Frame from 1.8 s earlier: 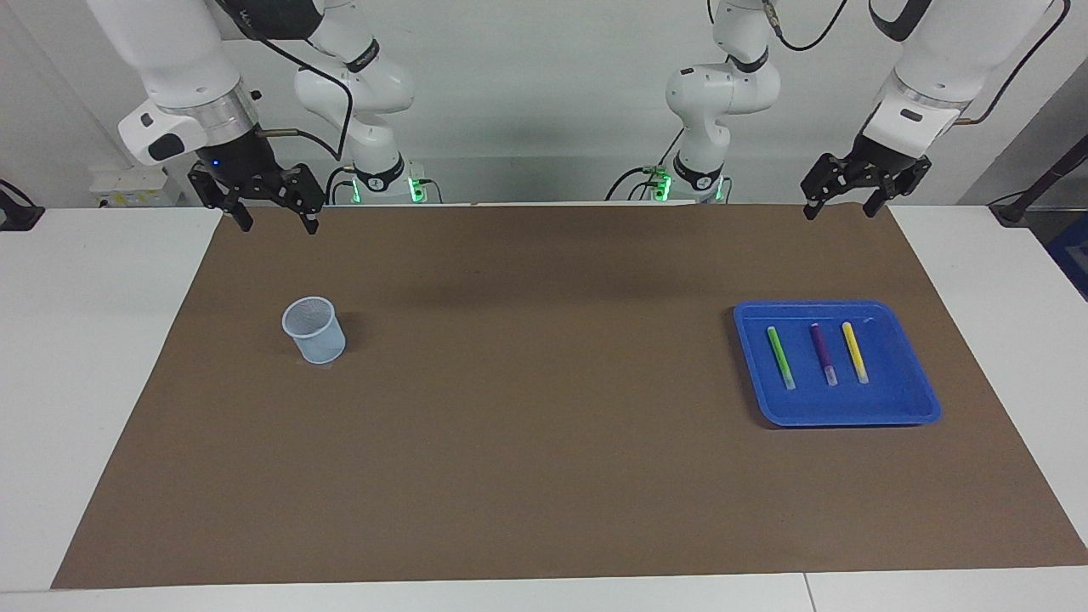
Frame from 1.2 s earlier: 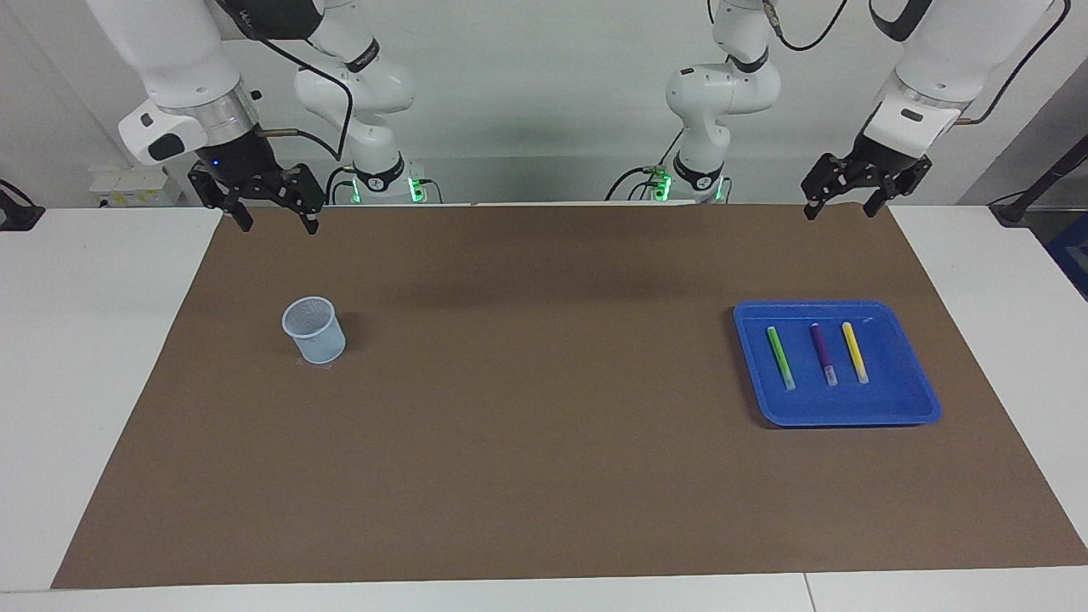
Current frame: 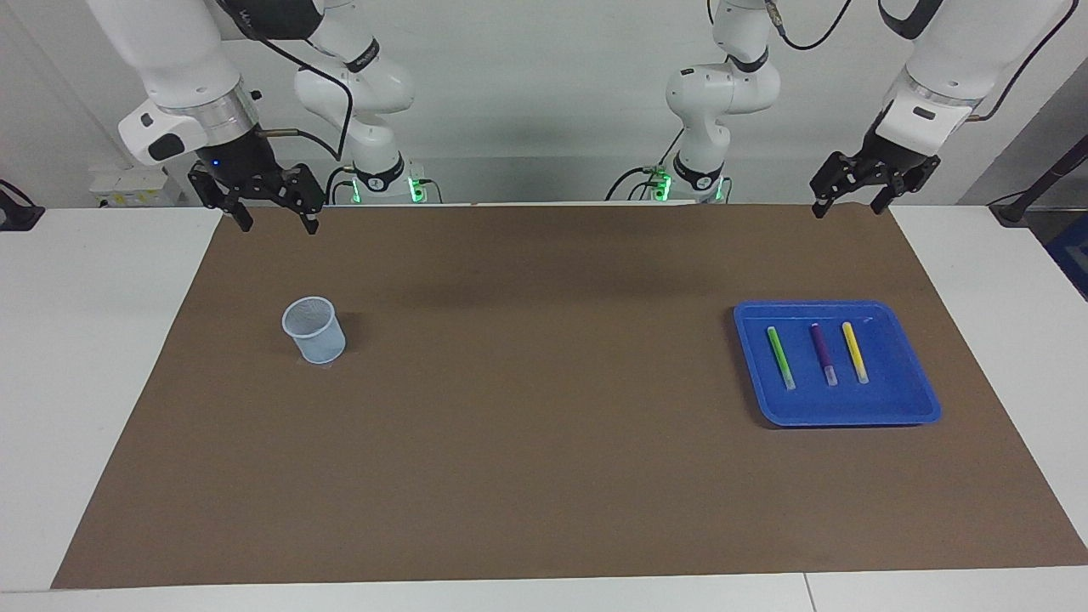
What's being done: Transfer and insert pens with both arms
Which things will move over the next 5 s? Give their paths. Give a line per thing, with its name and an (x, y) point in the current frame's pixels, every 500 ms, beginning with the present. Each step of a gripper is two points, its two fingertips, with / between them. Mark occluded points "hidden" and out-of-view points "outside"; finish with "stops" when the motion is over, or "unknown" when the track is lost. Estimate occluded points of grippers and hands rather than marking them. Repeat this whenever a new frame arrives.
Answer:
robot's left gripper: (821, 213)/(875, 208) (825, 214)/(878, 209) (822, 217)/(875, 211) (803, 243)/(852, 238) (791, 280)/(839, 278) (786, 319)/(831, 317) (778, 347)/(822, 345) (771, 365)/(814, 362) (773, 369)/(809, 367) (782, 375)/(797, 374) (786, 374)/(793, 374)

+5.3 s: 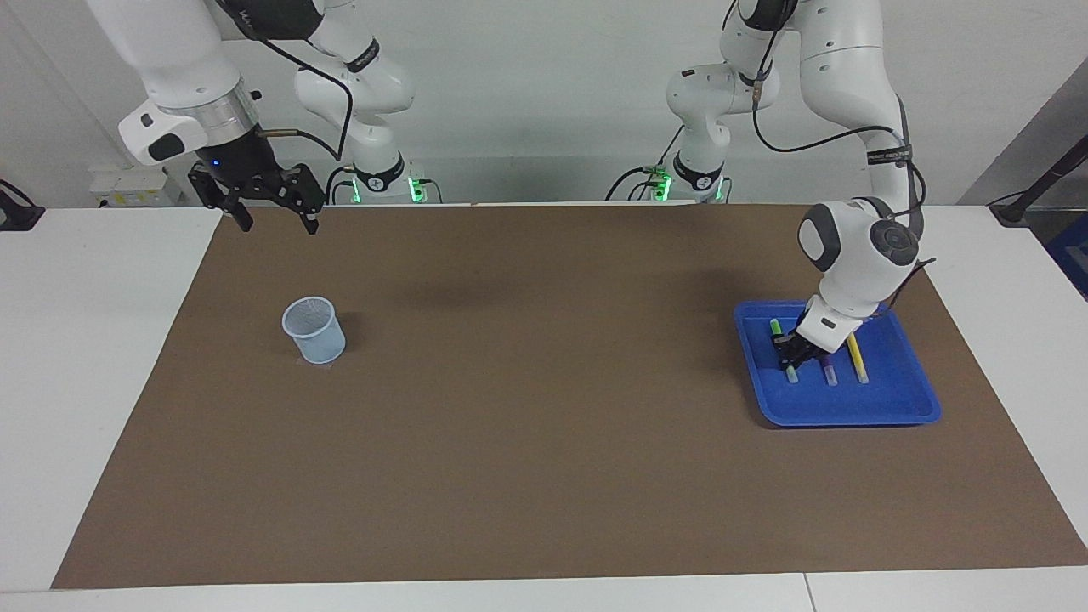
green pen: (784, 350) (789, 330) (769, 309) (748, 288) (727, 267) (693, 253) (671, 241) stops
robot's left gripper: (785, 367)/(793, 367) (792, 349)/(800, 348) (789, 320)/(796, 317) (762, 304)/(764, 298) (742, 284)/(741, 276) (703, 268)/(701, 259) (682, 255)/(680, 247) stops
robot's right gripper: (251, 227)/(311, 230) (256, 227)/(318, 229) (288, 224)/(349, 221) (323, 221)/(382, 212) (388, 217)/(442, 207) (466, 214)/(512, 206) (556, 199)/(601, 187) (591, 220)/(635, 209) (624, 225)/(667, 213) (638, 225)/(664, 218) (639, 228)/(658, 223)

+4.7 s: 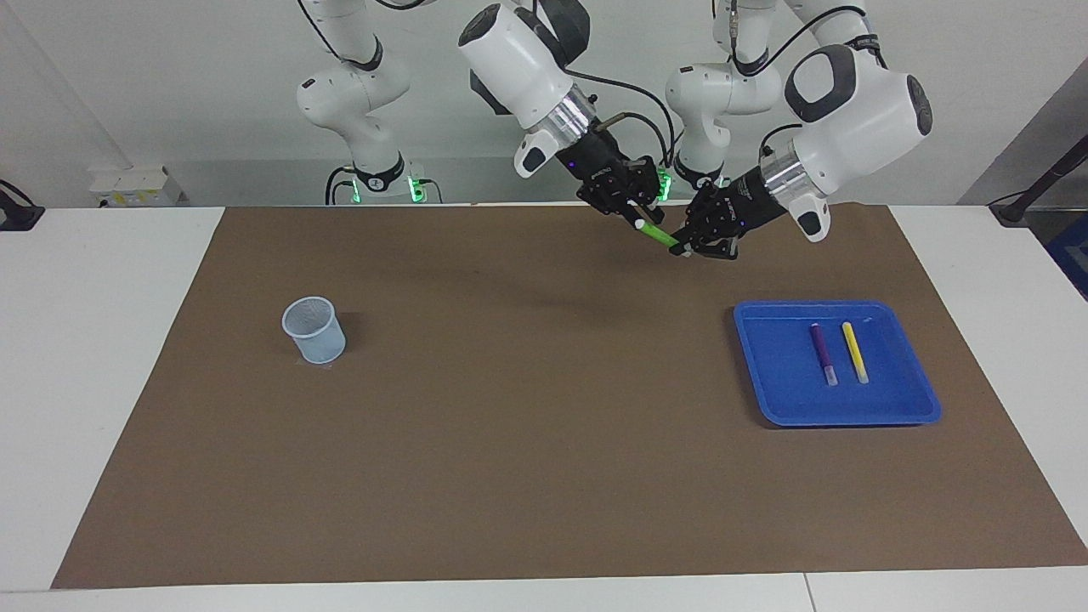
green pen: (665, 238) (664, 237) (664, 236) (665, 235) (651, 239) (614, 249) (559, 262) (443, 274) (355, 282) (317, 307) (314, 317)
robot's left gripper: (675, 252)/(673, 244) (675, 252)/(673, 244) (674, 250)/(673, 241) (675, 249)/(673, 241) (677, 253)/(671, 225) (679, 250)/(675, 219) (703, 253)/(720, 237) (774, 255)/(804, 252) (817, 275)/(843, 276) (832, 310)/(861, 311) (835, 341)/(864, 341)
robot's right gripper: (641, 226)/(661, 220) (638, 229)/(656, 225) (640, 230)/(654, 226) (642, 231)/(651, 228) (642, 231)/(651, 229) (619, 245)/(628, 242) (546, 264)/(555, 261) (438, 279)/(448, 275) (343, 288)/(353, 282) (312, 313)/(322, 307) (315, 314)/(324, 308)

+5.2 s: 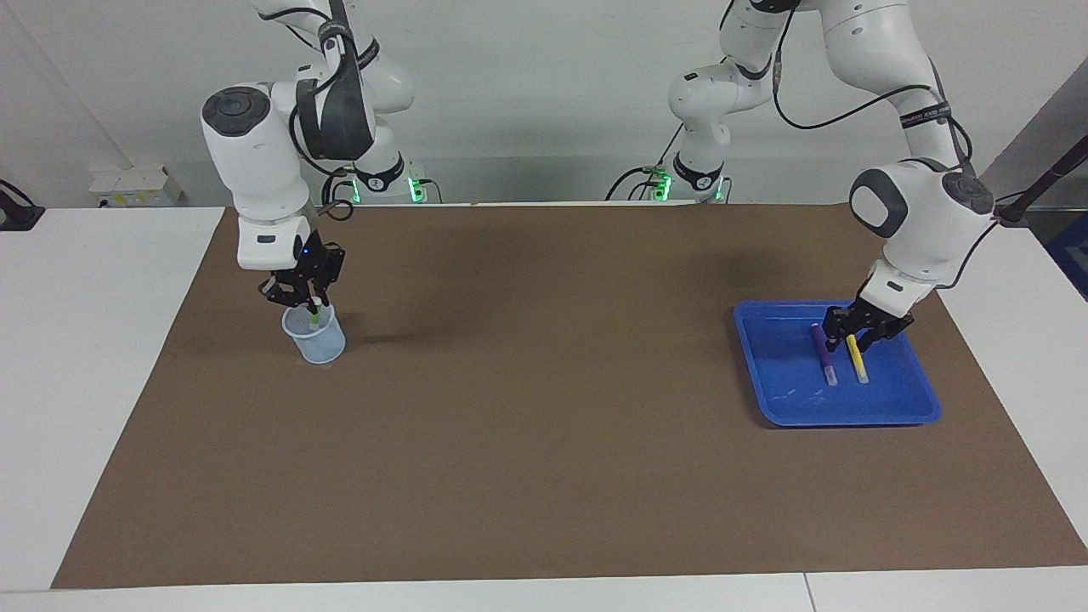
green pen: (315, 316) (308, 313) (313, 323) (318, 342) stops
purple pen: (823, 354) (823, 354) (823, 354) (823, 353) (823, 350) (816, 330) (787, 304) (750, 283) (713, 261) (686, 238) (673, 233)
robot's left gripper: (833, 349)/(862, 348) (827, 364)/(855, 363) (818, 367)/(845, 367) (826, 368)/(834, 368) (823, 364)/(830, 364) (823, 347)/(830, 345) (792, 318)/(797, 314) (759, 300)/(760, 293) (724, 276)/(723, 268) (698, 252)/(697, 244) (681, 246)/(680, 239)
robot's right gripper: (314, 311)/(323, 305) (306, 307)/(314, 301) (309, 316)/(318, 310) (293, 321)/(329, 298) (287, 321)/(332, 293) (347, 308)/(392, 279) (428, 283)/(473, 258) (487, 264)/(529, 247) (556, 245)/(595, 230) (609, 223)/(647, 205) (650, 219)/(690, 199)

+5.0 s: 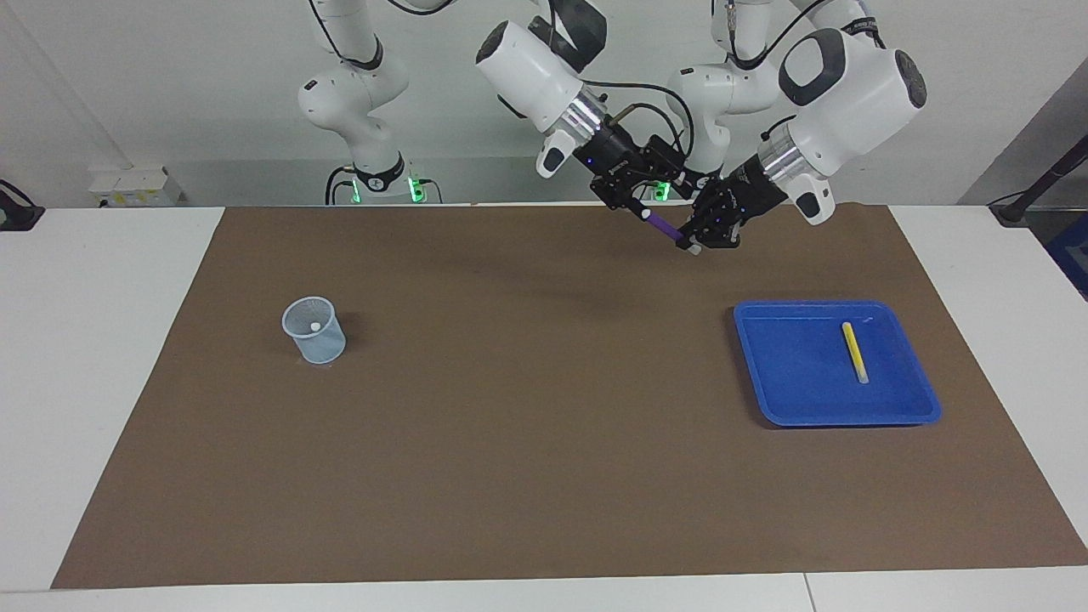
purple pen: (673, 233) (672, 231) (672, 230) (672, 229) (664, 236) (606, 255) (496, 257) (385, 259) (317, 282) (310, 299) (315, 306)
robot's left gripper: (682, 246)/(680, 239) (682, 245)/(680, 237) (682, 244)/(681, 236) (682, 243)/(681, 236) (685, 248)/(681, 228) (687, 246)/(685, 225) (725, 240)/(736, 232) (781, 241)/(799, 240) (825, 274)/(851, 276) (843, 311)/(869, 314) (844, 337)/(869, 340)
robot's right gripper: (650, 217)/(690, 197) (649, 228)/(683, 211) (660, 227)/(677, 219) (663, 227)/(672, 223) (658, 233)/(667, 229) (610, 259)/(619, 256) (493, 256)/(502, 253) (369, 258)/(379, 253) (316, 287)/(325, 281) (307, 302)/(316, 296) (300, 301)/(317, 290)

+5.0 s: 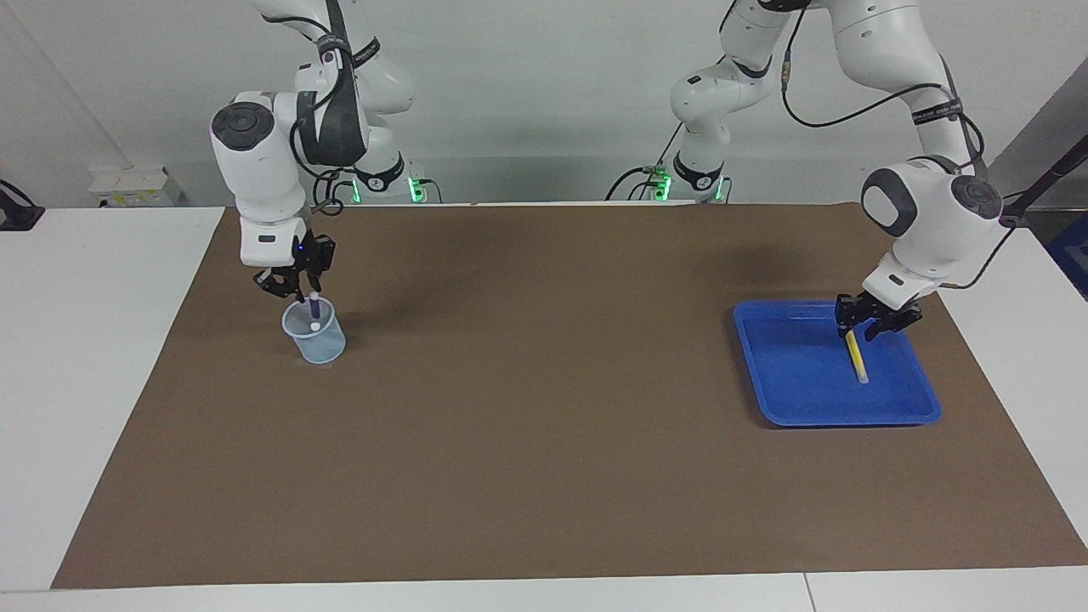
purple pen: (315, 304) (318, 324) (321, 338) stops
yellow pen: (855, 352) (855, 352) (855, 352) (854, 349) (850, 333) (832, 312) (786, 282) (744, 252) (709, 235) (690, 229) (683, 223)
robot's left gripper: (844, 335)/(869, 338) (851, 350)/(876, 353) (850, 360)/(874, 362) (857, 362)/(865, 363) (861, 349)/(870, 349) (834, 326)/(841, 325) (792, 296)/(795, 292) (753, 263)/(753, 257) (720, 247)/(718, 240) (694, 243)/(691, 236) (691, 234)/(688, 227)
robot's right gripper: (301, 301)/(315, 291) (295, 305)/(338, 277) (308, 305)/(350, 275) (325, 300)/(369, 272) (355, 289)/(400, 267) (394, 277)/(439, 259) (434, 262)/(475, 244) (485, 236)/(523, 223) (552, 227)/(587, 213) (604, 204)/(642, 182) (640, 212)/(682, 186)

